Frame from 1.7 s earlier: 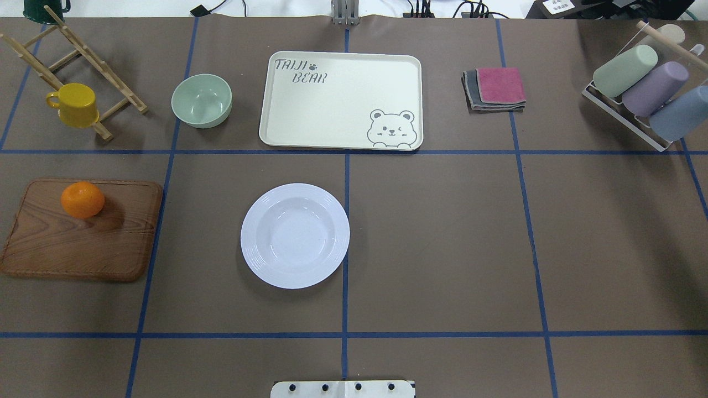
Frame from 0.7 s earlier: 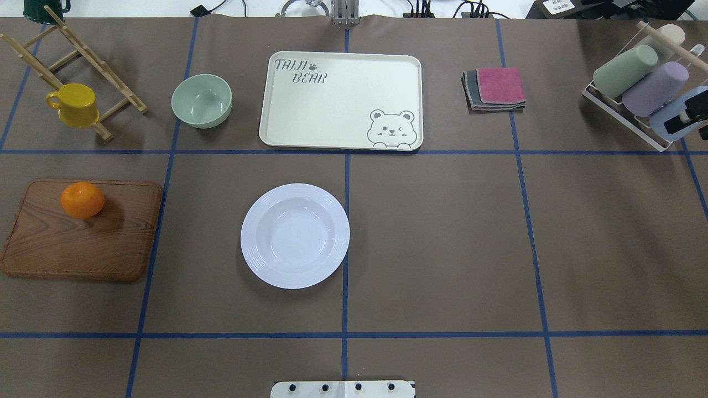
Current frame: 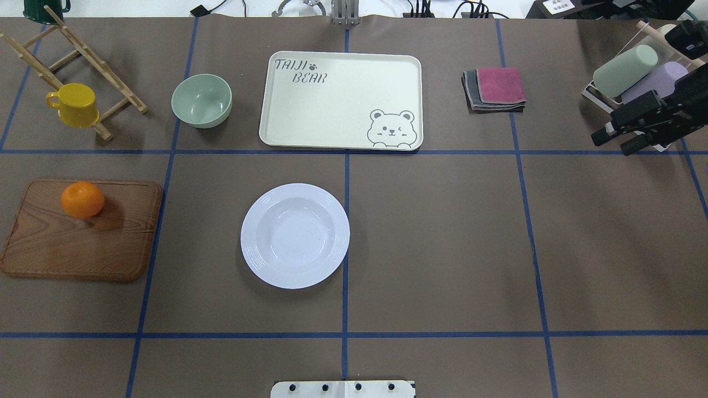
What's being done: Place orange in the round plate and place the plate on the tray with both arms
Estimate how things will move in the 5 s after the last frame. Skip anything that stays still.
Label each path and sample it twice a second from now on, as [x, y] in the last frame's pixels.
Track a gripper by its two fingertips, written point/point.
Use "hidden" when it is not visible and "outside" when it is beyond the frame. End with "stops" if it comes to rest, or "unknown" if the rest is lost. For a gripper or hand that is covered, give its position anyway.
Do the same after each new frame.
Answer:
orange: [83, 200] [83, 200] [83, 200] [83, 200] [83, 200] [83, 200] [85, 201] [87, 201] [113, 191] [171, 181] [229, 200]
robot's left gripper: outside outside outside/[7, 162] [12, 182]/[56, 175] [50, 195]/[94, 189] [53, 199]/[97, 193] [59, 198]/[101, 192] [68, 197]/[106, 192] [87, 191]/[120, 185] [155, 178]/[188, 167] [220, 202]/[253, 190]
robot's right gripper: [593, 143]/[621, 152] [526, 163]/[556, 176] [476, 186]/[504, 203] [438, 212]/[465, 230] [413, 223]/[440, 242] [393, 226]/[421, 244] [383, 228]/[411, 246] [379, 229]/[407, 248] [369, 230]/[398, 249] [351, 216]/[379, 236] [339, 209]/[367, 228]

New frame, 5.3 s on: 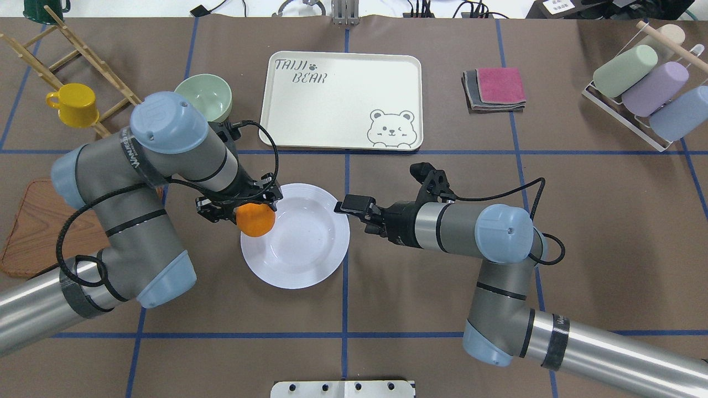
orange: [256, 218] [280, 235] [292, 244] [293, 244] [291, 251] [282, 244] [267, 231] [270, 191] [284, 127] [300, 73] [331, 67]
white round plate: [295, 235] [295, 235] [295, 235] [295, 235] [295, 235] [291, 233] [285, 228] [285, 201] [293, 140] [307, 87] [336, 81]
robot's left gripper: [238, 218]/[271, 207] [252, 233]/[287, 222] [253, 233]/[290, 222] [248, 223]/[288, 211] [230, 201]/[270, 186] [208, 184]/[249, 169] [191, 173]/[232, 159] [131, 146]/[173, 138] [79, 133]/[122, 134] [61, 129]/[103, 135] [59, 129]/[102, 135]
robot's right gripper: [335, 208]/[364, 227] [329, 215]/[357, 233] [325, 231]/[354, 248] [321, 244]/[350, 260] [312, 251]/[338, 265] [313, 251]/[326, 259] [313, 243]/[316, 245] [313, 221]/[314, 222] [323, 161]/[324, 163] [327, 107]/[327, 109] [348, 105]/[348, 106]

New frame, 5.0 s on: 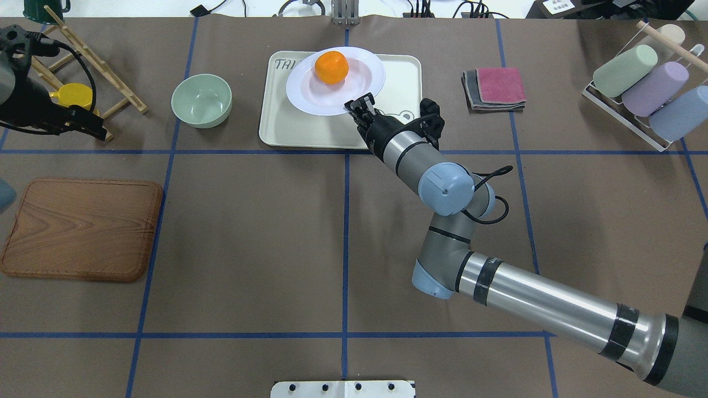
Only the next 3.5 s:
orange: [331, 67] [329, 86] [335, 88] [337, 89] stops
white round plate: [336, 81] [336, 98] [341, 99] stops
robot's left gripper: [59, 129]/[102, 135] [58, 130]/[101, 135] [58, 129]/[101, 135] [58, 129]/[101, 134] [59, 128]/[101, 133] [53, 129]/[96, 135] outside/[41, 139] outside
robot's right gripper: [348, 105]/[348, 106] [345, 124]/[345, 125] [348, 127]/[351, 132] [342, 118]/[364, 142] [360, 142]/[396, 157] [409, 106]/[450, 114] [542, 104]/[586, 103] [666, 152]/outside

